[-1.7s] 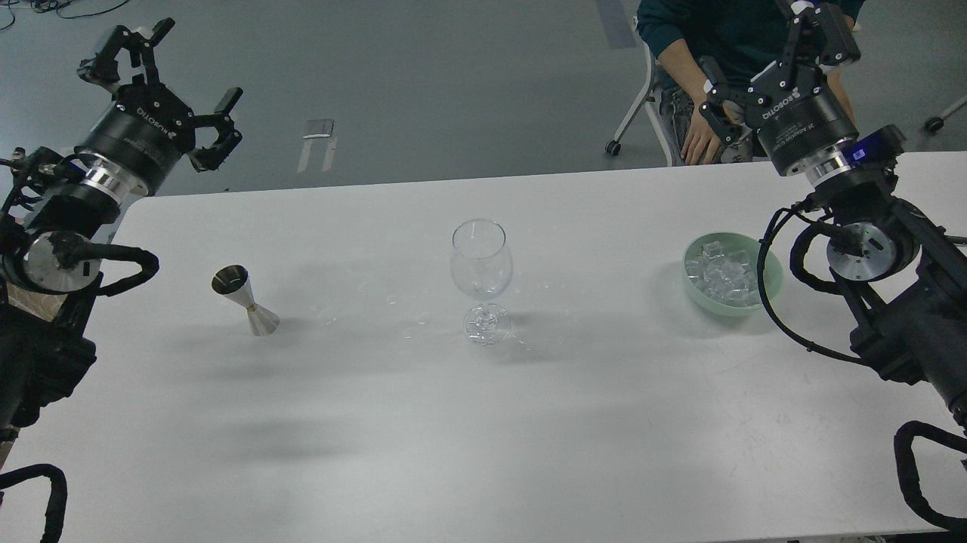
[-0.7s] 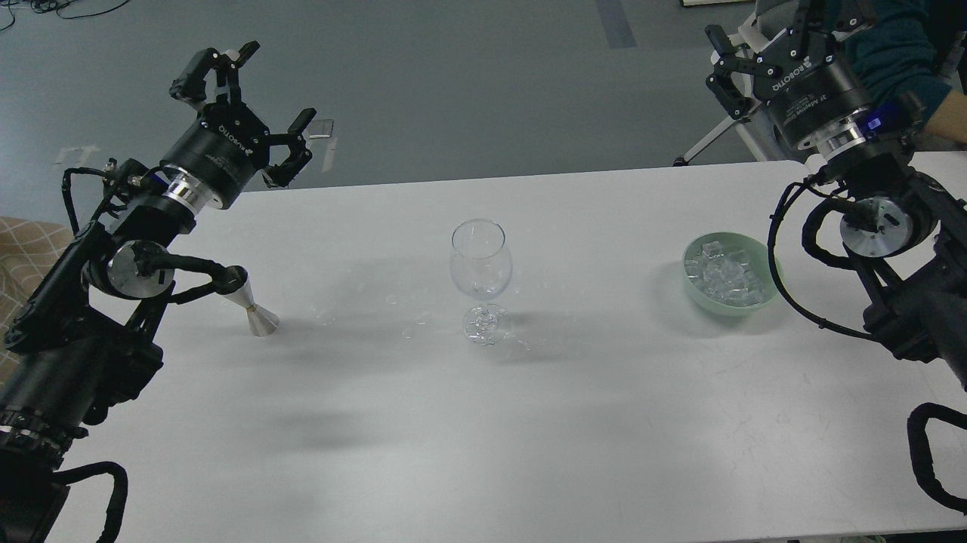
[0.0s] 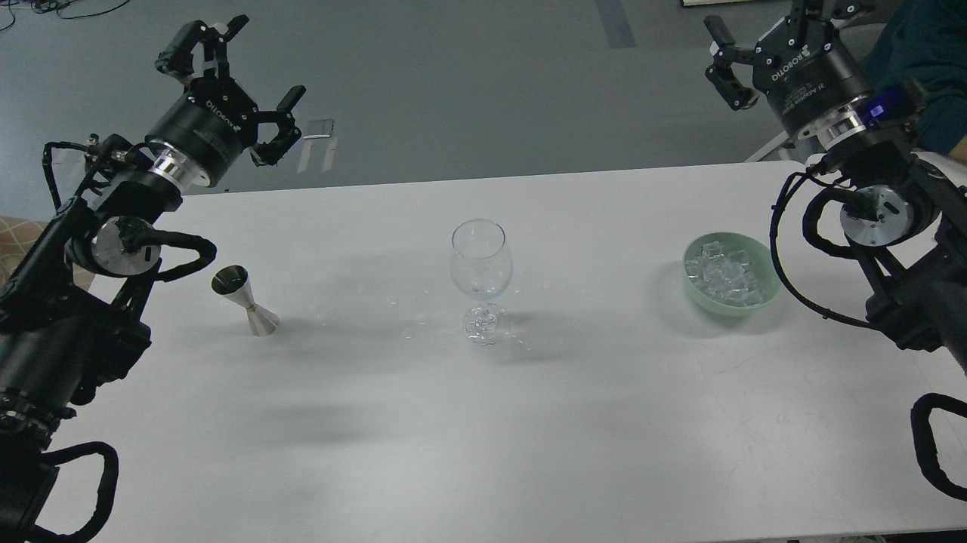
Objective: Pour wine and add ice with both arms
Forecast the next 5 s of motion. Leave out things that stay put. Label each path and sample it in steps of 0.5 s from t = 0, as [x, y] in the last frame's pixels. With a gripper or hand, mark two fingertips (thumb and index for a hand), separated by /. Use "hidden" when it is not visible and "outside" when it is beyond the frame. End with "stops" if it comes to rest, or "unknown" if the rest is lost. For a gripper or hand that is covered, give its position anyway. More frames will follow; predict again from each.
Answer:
robot's left gripper: [239, 19]/[293, 83] [223, 20]/[279, 83] [223, 18]/[278, 82] [138, 29]/[203, 98] [68, 217]/[144, 260] [120, 316]/[192, 330] [212, 317]/[273, 334] [228, 295]/[286, 311] [227, 298]/[283, 313] [223, 277]/[275, 291] [234, 273]/[275, 284]
robot's right gripper: outside/[710, 20] outside/[683, 51] outside/[684, 53] outside/[683, 61] [729, 4]/[678, 70] [730, 10]/[681, 75] [728, 17]/[681, 82] [727, 20]/[680, 84] stops

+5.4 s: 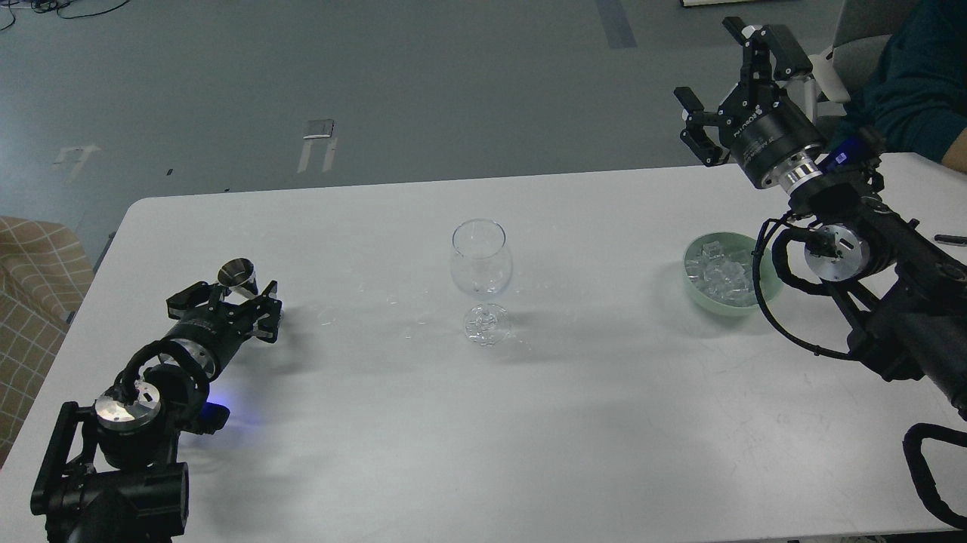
steel jigger: [251, 291] [251, 287] [252, 265] [270, 239] [311, 225] [343, 202] [376, 180] [405, 171] [431, 173] [434, 178] [430, 184]
robot's left gripper: [239, 275]/[269, 283] [249, 271]/[264, 275] [260, 267]/[260, 267] [267, 224]/[267, 224] [327, 226]/[327, 226] [368, 216]/[368, 216] [390, 181]/[390, 181] [415, 171]/[415, 171] [440, 164]/[440, 164] [436, 171]/[436, 171] [434, 171]/[434, 171]
robot's right gripper: [726, 26]/[680, 90] [724, 30]/[679, 93] [727, 30]/[682, 93] [724, 31]/[679, 94] [716, 43]/[674, 105] [715, 46]/[673, 108] [708, 48]/[666, 110] [708, 50]/[666, 112] [709, 52]/[667, 114] [706, 55]/[665, 116] [704, 62]/[664, 122]

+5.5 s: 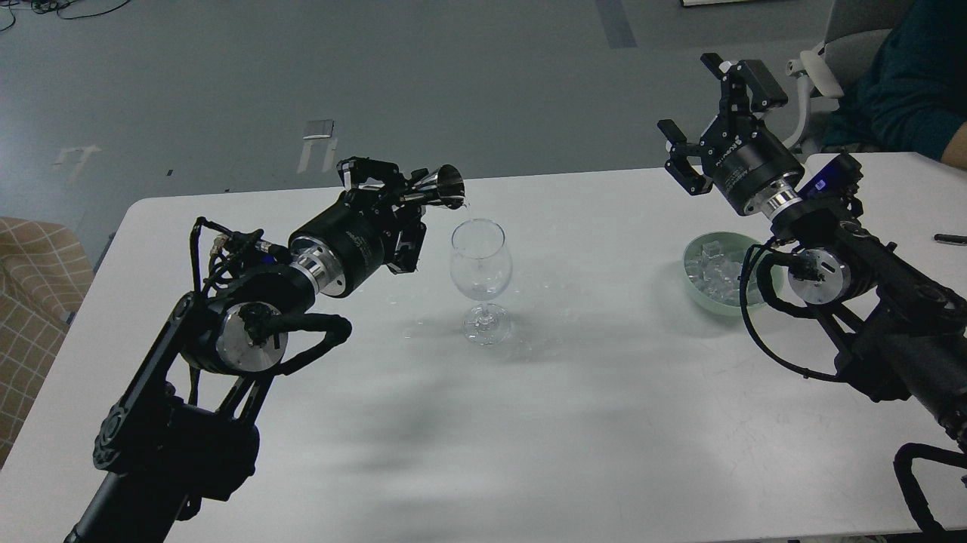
steel jigger: [425, 190] [421, 198] [416, 200] [409, 206] [400, 209] [392, 201] [363, 179] [292, 230] [287, 272] [283, 288] [281, 296]
robot's left gripper: [424, 179]/[424, 179] [427, 188]/[427, 188] [414, 182]/[414, 182] [414, 186]/[414, 186] [408, 193]/[408, 193] [404, 187]/[404, 187] [355, 163]/[355, 163] [295, 230]/[303, 235] [285, 260]/[300, 268] [283, 271]/[301, 279] [277, 275]/[307, 289]
robot's right gripper: [704, 61]/[663, 122] [704, 65]/[664, 125] [704, 67]/[664, 127] [704, 67]/[664, 127] [704, 74]/[664, 133] [704, 79]/[664, 138] [703, 79]/[664, 138] [698, 86]/[660, 145] [698, 93]/[661, 151] stops

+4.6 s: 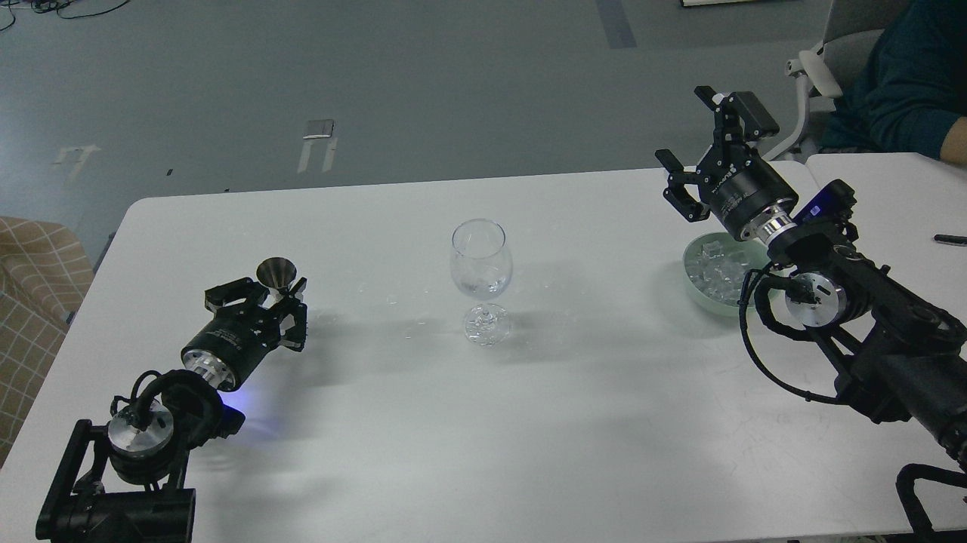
hand on the left: outside outside outside outside outside outside outside [854, 149]/[835, 159] [834, 155]/[809, 166] outside outside
robot's left gripper: [283, 271]/[301, 280] [274, 275]/[309, 292] [252, 276]/[305, 300] [228, 287]/[284, 315] [171, 317]/[230, 350] [74, 177]/[128, 234] [85, 40]/[142, 106] [105, 40]/[160, 106] [136, 49]/[186, 114] stops
robot's right gripper: [698, 94]/[661, 152] [698, 96]/[661, 154] [696, 100]/[660, 157] [696, 102]/[659, 160] [710, 99]/[674, 157] [771, 98]/[772, 145] [757, 218]/[808, 212] [718, 253]/[748, 250] [713, 268]/[745, 264] [709, 275]/[736, 272] [706, 270]/[733, 267]

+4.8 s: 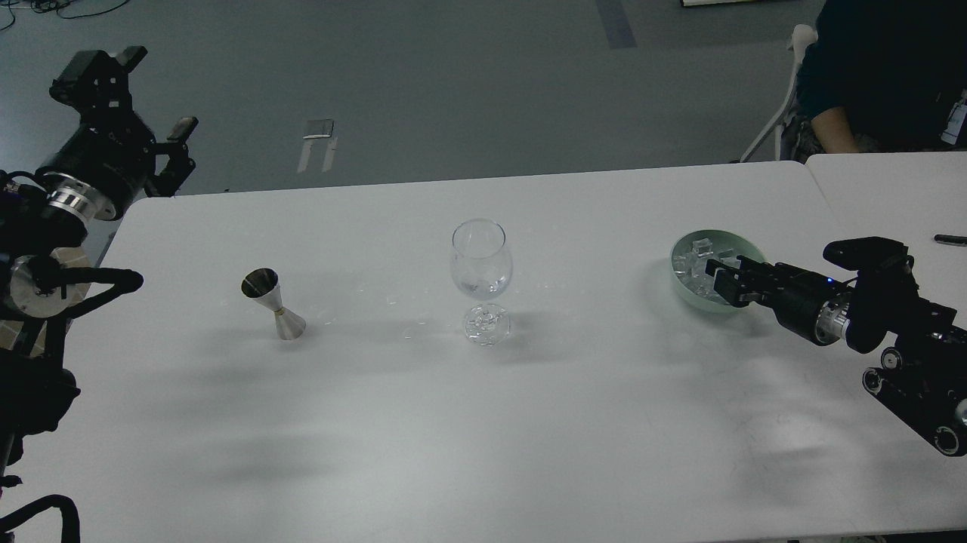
clear ice cube: [713, 271] [716, 271] [722, 268] [726, 238] [748, 83] [549, 103] [477, 196] [480, 220] [477, 235] [485, 278] [483, 282]
robot's right gripper: [707, 270]/[733, 267] [711, 271]/[737, 268] [723, 267]/[728, 267] [731, 246]/[731, 246] [753, 83]/[753, 83] [517, 80]/[517, 80] [479, 204]/[479, 204] [482, 216]/[482, 216] [471, 232]/[485, 214] [458, 217]/[479, 193] outside

